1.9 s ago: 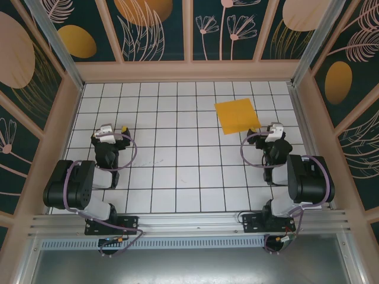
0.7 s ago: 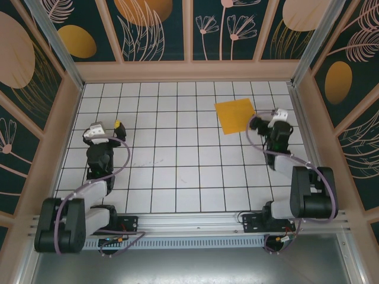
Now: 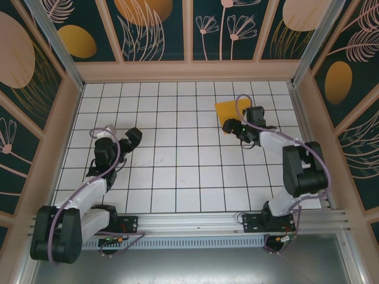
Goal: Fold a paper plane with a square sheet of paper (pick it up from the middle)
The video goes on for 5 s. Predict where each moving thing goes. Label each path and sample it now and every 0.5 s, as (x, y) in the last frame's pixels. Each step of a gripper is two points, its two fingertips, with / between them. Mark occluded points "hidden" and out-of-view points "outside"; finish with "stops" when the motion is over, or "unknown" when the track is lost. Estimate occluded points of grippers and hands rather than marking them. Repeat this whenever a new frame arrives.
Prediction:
orange square sheet of paper: (237, 116) (236, 116) (218, 134) (207, 146) (205, 149) (202, 155) stops
robot's left gripper: (127, 140)/(138, 130) (140, 140)/(152, 133) (139, 141)/(152, 133) (145, 145)/(159, 139) (157, 147)/(172, 142) (153, 143)/(168, 137) (151, 145)/(166, 139) (151, 145)/(166, 140) (145, 144)/(161, 138) (142, 146)/(157, 140) (141, 147)/(157, 141)
robot's right gripper: (226, 127)/(238, 133) (221, 117)/(233, 123) (198, 139)/(207, 150) (212, 131)/(223, 139) (217, 139)/(227, 147) (207, 139)/(221, 144) (197, 148)/(210, 150) (196, 146)/(208, 153) (191, 145)/(210, 149) (192, 152)/(211, 151) (193, 147)/(213, 147)

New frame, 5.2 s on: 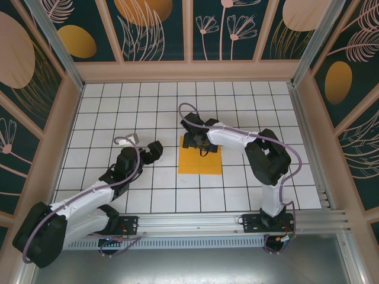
robot's left gripper: (143, 149)/(159, 143) (146, 148)/(162, 143) (146, 149)/(163, 144) (147, 150)/(163, 145) (147, 150)/(163, 145) (146, 149)/(163, 144) (148, 147)/(164, 142) (156, 149)/(172, 145) (160, 149)/(175, 145) stops
robot's right gripper: (191, 144)/(210, 147) (191, 150)/(210, 153) (191, 150)/(211, 150) (191, 152)/(209, 152) (194, 151)/(205, 151) (184, 138)/(192, 141) (188, 146)/(196, 151) (198, 149)/(210, 154) (200, 150)/(212, 155) stops

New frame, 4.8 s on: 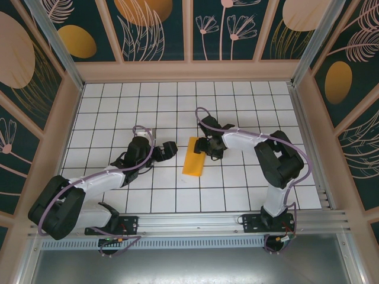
robot's left gripper: (161, 149)/(176, 145) (163, 148)/(175, 145) (166, 148)/(177, 145) (174, 147)/(178, 146) (184, 145)/(184, 145) (190, 150)/(190, 150) (189, 152)/(189, 152) stops
robot's right gripper: (199, 152)/(213, 155) (199, 152)/(213, 155) (199, 152)/(214, 155) (199, 152)/(214, 155) (199, 152)/(214, 155) (199, 153)/(214, 155) (199, 153)/(214, 155) (199, 151)/(213, 154) (200, 146)/(201, 146) (199, 157)/(199, 157) (203, 162)/(203, 162)

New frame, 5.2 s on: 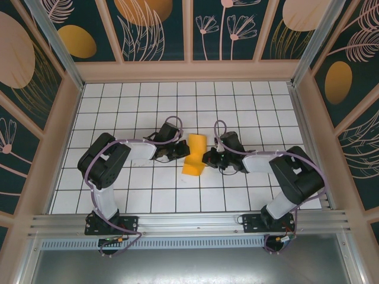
robot's right gripper: (202, 160)/(202, 160) (202, 167)/(202, 167) (199, 167)/(199, 167) (200, 171)/(200, 171) (199, 175)/(199, 175) (200, 175)/(200, 176) (205, 154)/(205, 154) (205, 157)/(205, 157) (204, 154)/(204, 154) (203, 154)/(203, 154) (204, 148)/(204, 148)

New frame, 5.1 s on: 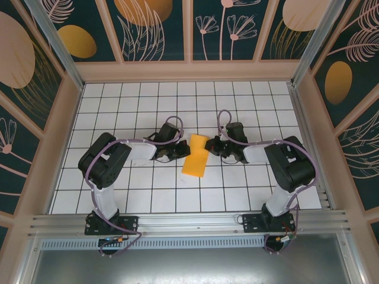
robot's right gripper: (204, 147)/(204, 147) (205, 149)/(205, 149) (205, 145)/(205, 145) (206, 140)/(206, 141) (207, 141)/(207, 142) (209, 140)/(209, 140) (209, 138)/(209, 139) (210, 140)/(210, 140) (210, 134)/(210, 134) (207, 153)/(208, 154) (202, 156)/(205, 159)

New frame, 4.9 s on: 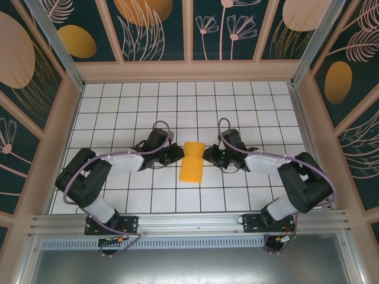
robot's left gripper: (183, 156)/(184, 155) (179, 155)/(185, 152) (180, 160)/(187, 156) (182, 161)/(188, 157) (186, 158)/(189, 156) (190, 155)/(195, 152) (189, 156)/(192, 154) (189, 156)/(192, 154) (189, 155)/(192, 153) (186, 153)/(191, 150) (174, 156)/(177, 154)
robot's right gripper: (203, 157)/(207, 159) (200, 157)/(203, 160) (201, 157)/(205, 160) (201, 155)/(205, 158) (200, 148)/(212, 152) (198, 158)/(212, 157) (183, 173)/(198, 166) (179, 176)/(194, 167) (185, 174)/(192, 170) (190, 170)/(190, 170) (196, 167)/(196, 167)

